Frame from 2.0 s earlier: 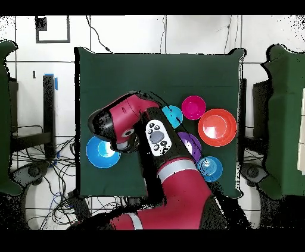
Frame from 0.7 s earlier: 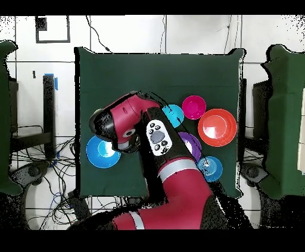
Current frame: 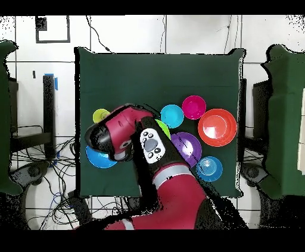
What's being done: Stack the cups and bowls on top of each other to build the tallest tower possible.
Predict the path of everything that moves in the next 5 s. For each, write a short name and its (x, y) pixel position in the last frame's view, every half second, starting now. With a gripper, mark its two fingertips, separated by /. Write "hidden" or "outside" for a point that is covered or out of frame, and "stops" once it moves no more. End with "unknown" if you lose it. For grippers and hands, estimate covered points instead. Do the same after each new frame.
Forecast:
gripper: (136, 150)/(144, 148) (122, 167)/(130, 164) (120, 183)/(128, 179) (116, 182)/(125, 179) (104, 178)/(112, 176) (104, 180)/(113, 178) (108, 179)/(117, 178) (110, 181)/(118, 179) (109, 185)/(118, 184) (109, 188)/(118, 187) (108, 189)/(117, 188)

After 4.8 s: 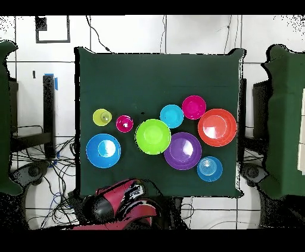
gripper: (108, 189)/(117, 188) (107, 190)/(116, 189) (107, 195)/(115, 193) (108, 199)/(116, 197) (106, 202)/(115, 198) (100, 196)/(109, 194) (101, 187)/(110, 187) (107, 185)/(115, 186) (109, 183)/(117, 185) (109, 182)/(117, 184) (105, 183)/(113, 186)

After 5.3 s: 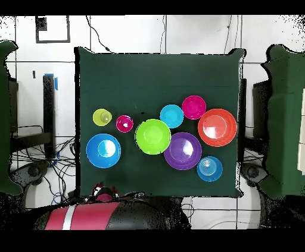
gripper: (103, 183)/(111, 186) (103, 181)/(111, 185) (102, 178)/(110, 182) (100, 176)/(108, 180) (101, 175)/(109, 179) (103, 171)/(110, 175) (104, 170)/(111, 175) (103, 173)/(110, 177) (99, 178)/(107, 182) (100, 180)/(107, 185) (100, 186)/(106, 191)

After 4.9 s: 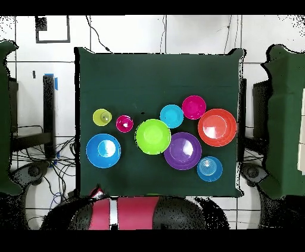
gripper: (100, 185)/(106, 191) (99, 187)/(105, 193) (100, 191)/(106, 197) (102, 192)/(108, 198) (103, 191)/(108, 197) (103, 188)/(108, 194) (101, 187)/(106, 193) stops

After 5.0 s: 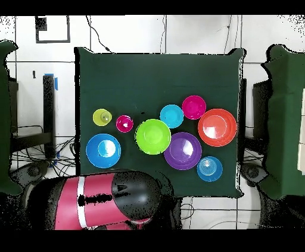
gripper: (101, 186)/(106, 191) (101, 186)/(106, 191) (101, 184)/(107, 189) (101, 180)/(106, 186) (100, 178)/(106, 183) (102, 176)/(107, 182) (105, 172)/(110, 178) (105, 169)/(109, 175) (102, 170)/(107, 176) (99, 170)/(104, 177) (100, 172)/(105, 178)

